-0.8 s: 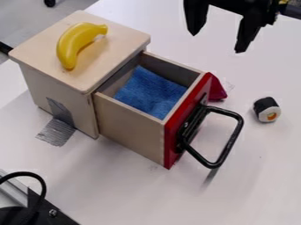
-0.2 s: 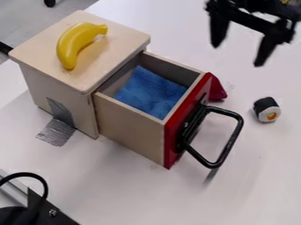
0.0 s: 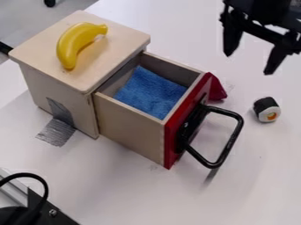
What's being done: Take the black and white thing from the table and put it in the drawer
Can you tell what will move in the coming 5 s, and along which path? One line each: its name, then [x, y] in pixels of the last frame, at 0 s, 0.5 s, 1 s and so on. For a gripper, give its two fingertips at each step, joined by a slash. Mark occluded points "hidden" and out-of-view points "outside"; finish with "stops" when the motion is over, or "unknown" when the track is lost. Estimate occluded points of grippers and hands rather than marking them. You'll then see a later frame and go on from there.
black and white toy sushi roll: [267, 110] [267, 110] [266, 109] [271, 111] [274, 79] [275, 38] [240, 0] [165, 8] [142, 48] [151, 72] [160, 96]
black robot gripper: [228, 56]/[268, 74] [249, 83]/[284, 100] [257, 96]/[289, 114] [256, 107]/[285, 129] [257, 80]/[284, 98] [259, 44]/[285, 56] [225, 4]/[251, 12] [152, 20]/[177, 25] [132, 61]/[153, 67] [139, 81]/[161, 89] [147, 102]/[168, 110]

